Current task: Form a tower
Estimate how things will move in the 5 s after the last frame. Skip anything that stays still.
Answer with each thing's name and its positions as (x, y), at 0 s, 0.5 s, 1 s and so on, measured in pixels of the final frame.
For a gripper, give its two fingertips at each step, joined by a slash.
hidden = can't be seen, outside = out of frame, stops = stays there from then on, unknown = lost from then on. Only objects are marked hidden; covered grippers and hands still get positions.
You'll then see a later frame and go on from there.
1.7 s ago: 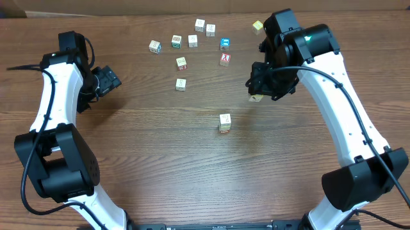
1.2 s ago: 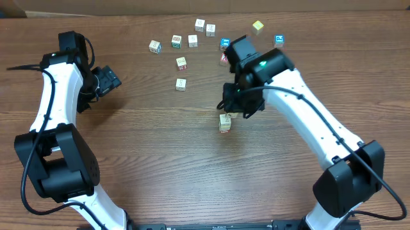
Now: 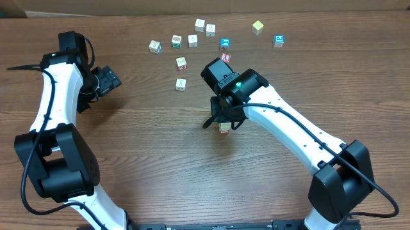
robot's right gripper: (224, 115)/(231, 115) (223, 115)/(231, 114) (222, 115)/(230, 114) (221, 115)/(232, 114) (221, 116)/(233, 115) (221, 116)/(233, 115) (221, 116)/(233, 115) (223, 115)/(230, 115) (223, 115)/(231, 114) (224, 115)/(236, 113) (214, 109)/(246, 106)

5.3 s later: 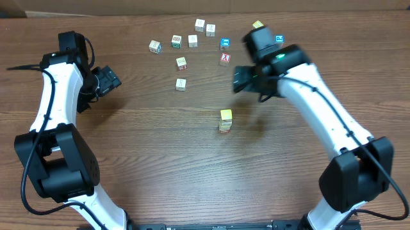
robot's left gripper: (90, 105)/(115, 87) (90, 105)/(115, 87) (90, 105)/(115, 87) (90, 105)/(115, 87) (79, 93)/(105, 73) (89, 89)/(113, 73) (106, 127)/(129, 113) (114, 153)/(137, 139) (107, 154)/(132, 141) (92, 140)/(124, 132) (91, 139)/(124, 132)
robot's right gripper: (241, 85)/(273, 89) (273, 75)/(304, 85) stops

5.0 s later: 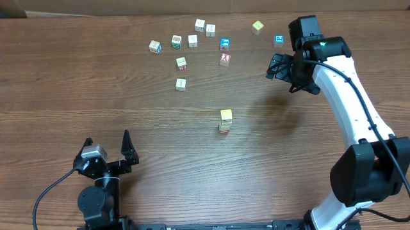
robot's right gripper: (273, 75)/(304, 85) (273, 75)/(304, 85) (273, 75)/(304, 84) (274, 75)/(304, 82) (281, 120)/(309, 128) (288, 134)/(315, 142) (288, 139)/(315, 145) (297, 128)/(328, 131) (301, 126)/(333, 128) stops

